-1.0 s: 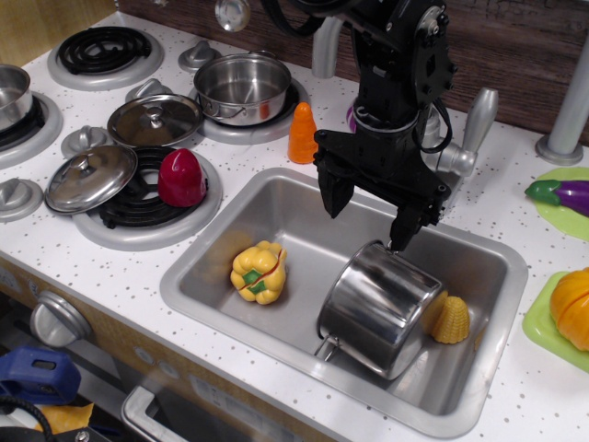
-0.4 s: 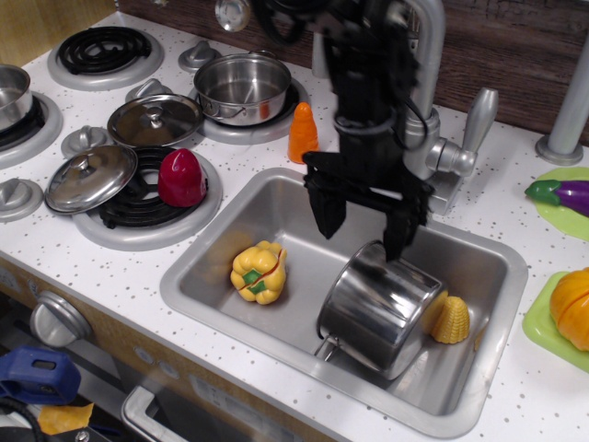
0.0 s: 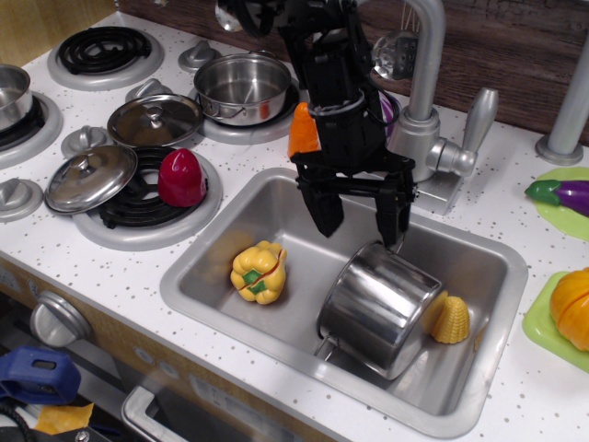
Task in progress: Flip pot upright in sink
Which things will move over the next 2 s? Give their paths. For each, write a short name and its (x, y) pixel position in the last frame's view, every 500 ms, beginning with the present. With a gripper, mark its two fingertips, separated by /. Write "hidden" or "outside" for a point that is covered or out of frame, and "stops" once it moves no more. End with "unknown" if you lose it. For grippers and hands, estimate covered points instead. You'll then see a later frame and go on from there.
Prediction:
tall steel pot: (380, 310) (380, 310) (378, 314) (358, 311) (338, 308)
black gripper: (328, 236)/(391, 247) (337, 262)/(398, 263) (342, 287)/(411, 292) (355, 289)/(399, 293) (368, 290)/(386, 295)

